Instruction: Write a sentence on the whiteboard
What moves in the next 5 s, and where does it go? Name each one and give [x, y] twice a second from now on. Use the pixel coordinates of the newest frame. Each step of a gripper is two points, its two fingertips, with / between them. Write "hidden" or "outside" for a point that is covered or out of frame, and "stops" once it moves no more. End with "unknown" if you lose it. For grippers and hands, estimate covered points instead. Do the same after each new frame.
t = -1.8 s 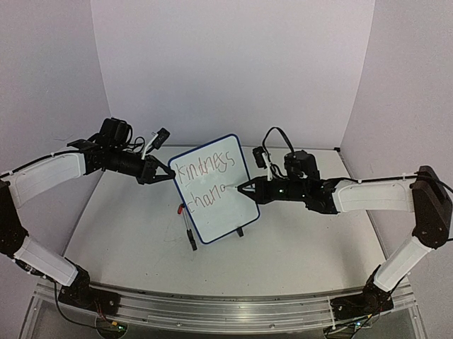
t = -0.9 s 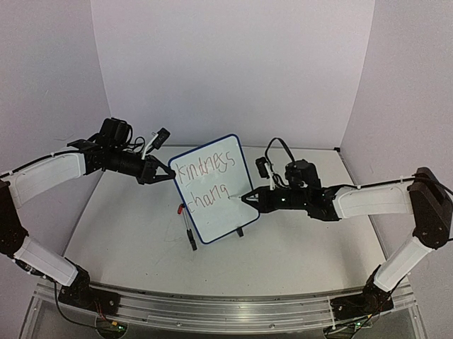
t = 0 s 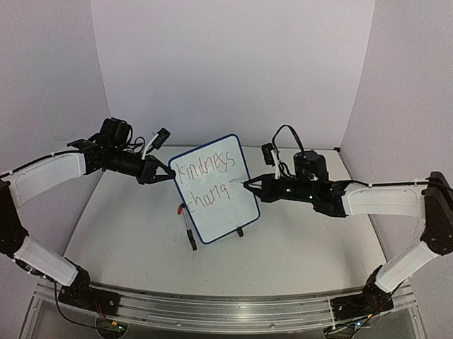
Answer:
white marker pen: [246, 184] [245, 190] [247, 186] [243, 186] [245, 193] [253, 184] [254, 183] [254, 184] [253, 183] stops
right gripper: [243, 182]/[243, 186] [243, 188]/[243, 191] [244, 184]/[244, 188] [240, 184]/[240, 187] [242, 191]/[242, 195] [251, 182]/[251, 186] [252, 182]/[252, 185] [252, 182]/[252, 186] [251, 181]/[251, 185] stops

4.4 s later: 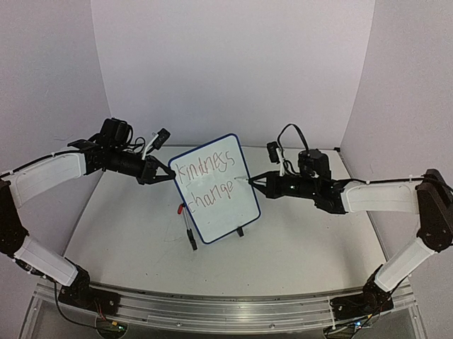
white marker pen: [251, 181] [250, 182] [250, 184] [253, 186] [255, 188] [252, 189] [254, 185] [233, 223] [226, 223] [219, 224] [220, 230]
right gripper: [248, 179]/[248, 183] [248, 180]/[248, 184] [248, 182]/[248, 186] [251, 184]/[251, 188] [253, 186]/[253, 190] [250, 188]/[250, 191] [251, 183]/[251, 187] [231, 221]/[231, 225] [224, 222]/[224, 225] [217, 222]/[217, 226] [218, 228]/[219, 231]

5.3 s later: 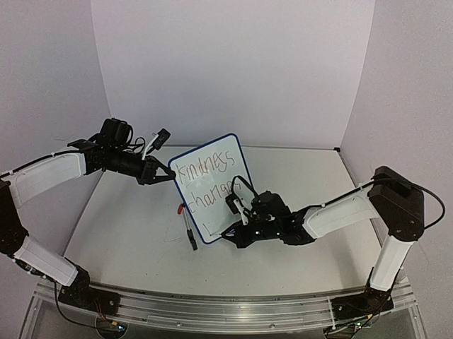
white marker pen: [223, 234] [226, 227] [226, 227] [226, 228] [227, 230] [225, 227] [222, 225] [227, 223] [228, 223] [229, 225] [231, 225]
right gripper: [221, 233]/[222, 236] [224, 225]/[224, 229] [224, 225]/[224, 229] [225, 227]/[225, 230] [226, 229]/[226, 232] [223, 226]/[223, 229] [220, 224]/[220, 227] [225, 223]/[225, 226] [226, 222]/[226, 225] [228, 224]/[228, 227] [230, 224]/[230, 227]

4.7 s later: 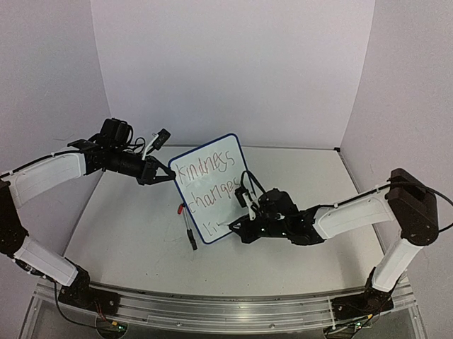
white marker pen: [230, 226] [232, 225] [233, 223] [234, 222] [234, 223] [234, 225] [237, 227] [242, 221] [241, 222] [241, 221] [242, 217]
right gripper: [229, 225]/[229, 228] [230, 223]/[230, 227] [232, 222]/[232, 225] [233, 221]/[233, 224] [233, 222]/[233, 225] [233, 224]/[233, 227] [236, 226]/[236, 229] [240, 220]/[240, 224] [239, 220]/[239, 224] [239, 219]/[239, 223] [240, 216]/[241, 219]

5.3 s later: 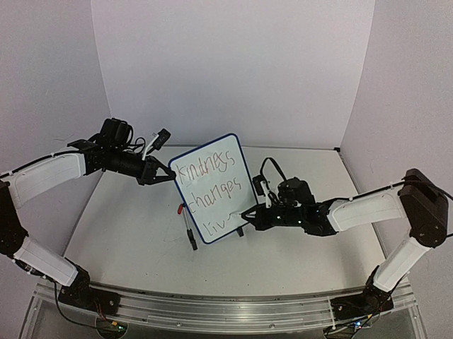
white marker pen: [243, 215] [242, 217] [242, 220] [243, 220] [247, 213] [250, 210] [250, 212] [250, 214] [249, 217] [250, 217] [256, 215]
right gripper: [241, 213]/[241, 217] [241, 216]/[241, 220] [241, 219]/[241, 222] [242, 218]/[242, 222] [246, 212]/[246, 215] [248, 209]/[248, 212] [248, 211]/[248, 214] [248, 213]/[248, 216] [247, 215]/[248, 219] [248, 215]/[249, 219] [255, 213]/[255, 217]

